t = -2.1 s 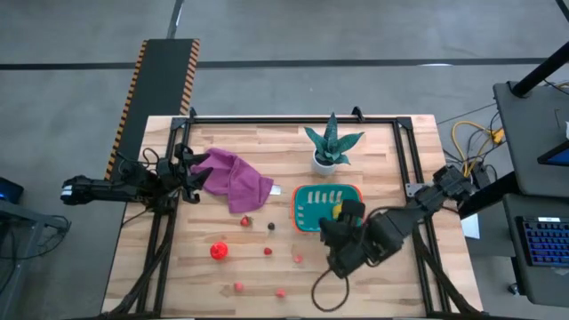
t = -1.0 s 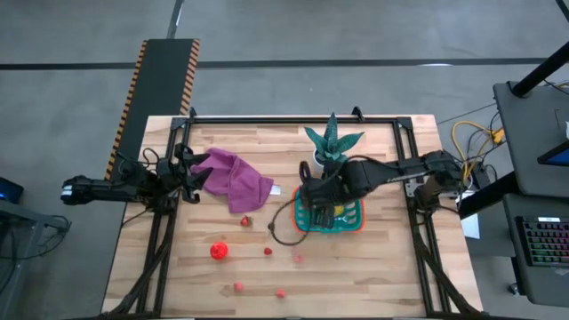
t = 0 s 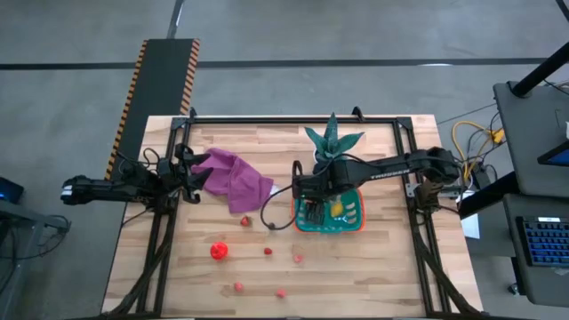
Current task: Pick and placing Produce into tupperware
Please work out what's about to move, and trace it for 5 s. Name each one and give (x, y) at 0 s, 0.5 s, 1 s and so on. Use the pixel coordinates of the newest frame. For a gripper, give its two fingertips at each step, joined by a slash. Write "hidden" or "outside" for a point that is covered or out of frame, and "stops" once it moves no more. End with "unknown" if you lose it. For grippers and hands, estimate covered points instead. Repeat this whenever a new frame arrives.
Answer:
robot's right gripper: (309, 205)/(312, 193) (311, 209)/(313, 198) (311, 209)/(314, 197) (310, 208)/(314, 196) (308, 209)/(313, 195) (307, 208)/(312, 195) (294, 205)/(297, 193) (290, 230)/(291, 215) (297, 268)/(298, 250) (297, 274)/(301, 253) (291, 285)/(295, 264)

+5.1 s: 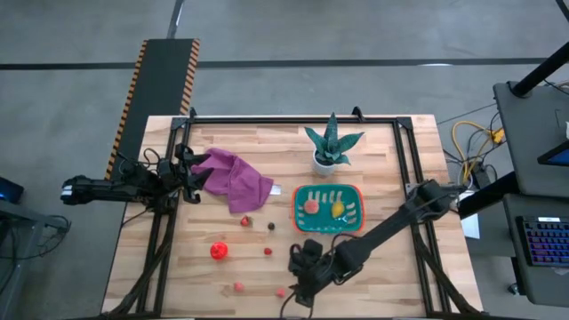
pink raspberry: hidden hidden hidden hidden hidden hidden hidden (289, 276) (303, 303) (303, 296) (306, 240)
robot's right gripper: (289, 286)/(294, 266) (292, 273)/(299, 253) (293, 266)/(300, 247) (294, 264)/(301, 247) (296, 265)/(301, 253) (300, 261)/(300, 259) (296, 260)/(297, 258) (289, 276)/(289, 273) (302, 309)/(299, 306) (306, 316)/(304, 313) (303, 220)/(305, 217)

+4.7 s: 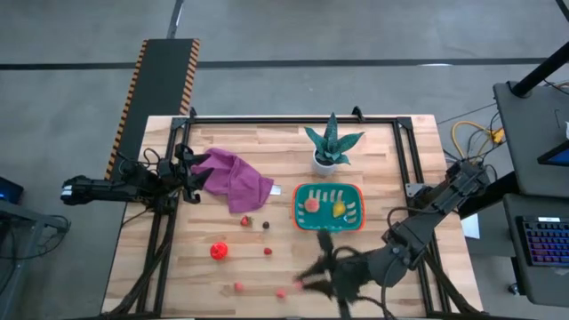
pink raspberry: (299, 284) (310, 212) (296, 267) (295, 249) (297, 254) (304, 251) (312, 262) (321, 260) (326, 227) (333, 202) hidden
robot's right gripper: (294, 286)/(293, 282) (308, 212)/(311, 209) (291, 266)/(291, 263) (295, 249)/(295, 246) (297, 255)/(297, 251) (300, 259)/(300, 256) (312, 258)/(311, 255) (320, 272)/(320, 269) (324, 226)/(324, 224) (331, 204)/(332, 203) (334, 200)/(336, 198)

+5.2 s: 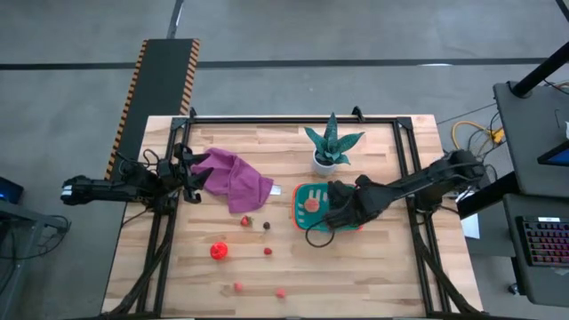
robot's right gripper: (340, 198)/(341, 196) (342, 198)/(343, 196) (341, 199)/(345, 195) (338, 193)/(342, 188) (309, 234)/(310, 226) (303, 277)/(303, 259) (287, 291)/(288, 269) (286, 304)/(286, 286) (283, 293)/(284, 278) stops

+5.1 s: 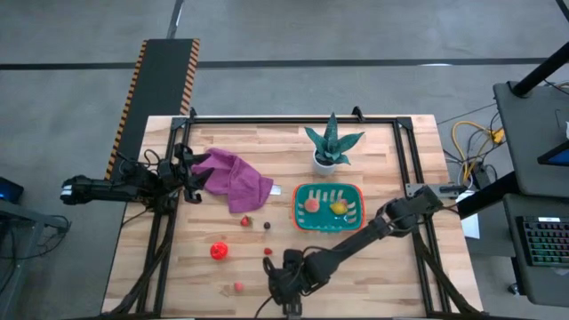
pink raspberry: hidden hidden hidden hidden hidden hidden hidden (306, 262) (316, 252) (327, 222) (331, 201)
robot's right gripper: (283, 294)/(284, 278) (279, 298)/(280, 283) (282, 300)/(282, 285) (280, 300)/(281, 287) (282, 298)/(282, 295) (291, 298)/(290, 296) (284, 286)/(284, 284) (298, 272)/(297, 270) (316, 253)/(316, 252) (329, 228)/(328, 226) (331, 197)/(332, 196)

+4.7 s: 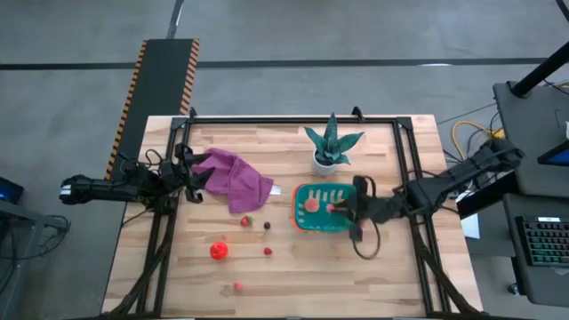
pink raspberry: (330, 208) (332, 196) (330, 198) hidden hidden hidden hidden (323, 203) stops
robot's right gripper: (330, 210)/(331, 208) (332, 197)/(332, 196) (329, 200)/(329, 199) (324, 199)/(325, 198) (323, 201)/(325, 200) (322, 202)/(326, 199) (315, 202)/(325, 194) (298, 261)/(296, 241) (299, 262)/(298, 243) (273, 260)/(278, 234) (264, 267)/(267, 243)

